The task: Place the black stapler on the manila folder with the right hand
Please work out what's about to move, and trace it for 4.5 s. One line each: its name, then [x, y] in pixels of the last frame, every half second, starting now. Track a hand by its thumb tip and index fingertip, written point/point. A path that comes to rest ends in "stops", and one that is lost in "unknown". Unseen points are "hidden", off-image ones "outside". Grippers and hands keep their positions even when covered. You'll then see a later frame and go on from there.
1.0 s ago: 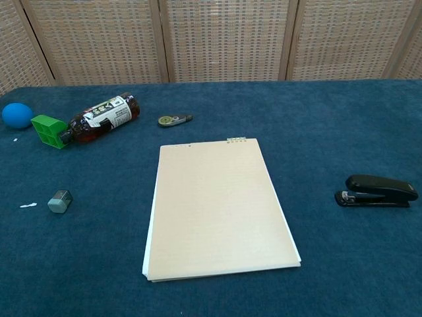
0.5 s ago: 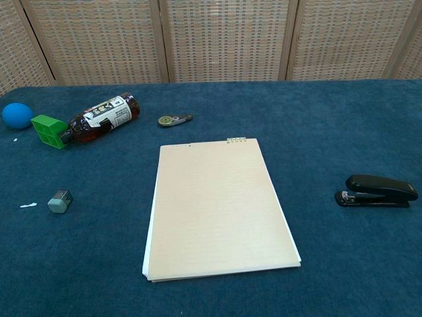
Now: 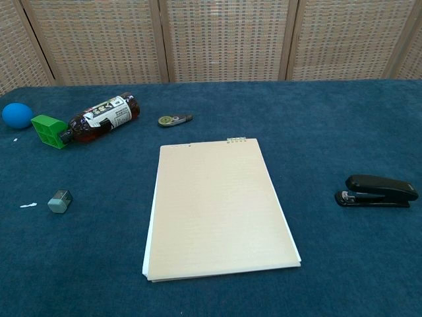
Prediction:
black stapler: [377, 191] [377, 191] [377, 191] [377, 191] [375, 189] [356, 182] [289, 184] [240, 197] [218, 222] [213, 234]
right robot hand: outside outside [413, 197]/[388, 151] [396, 203]/[371, 164] [387, 203]/[370, 175] [364, 192]/[351, 168] [290, 194]/[284, 172] [238, 206]/[234, 185] [220, 229]/[209, 204] [238, 228]/[209, 177]

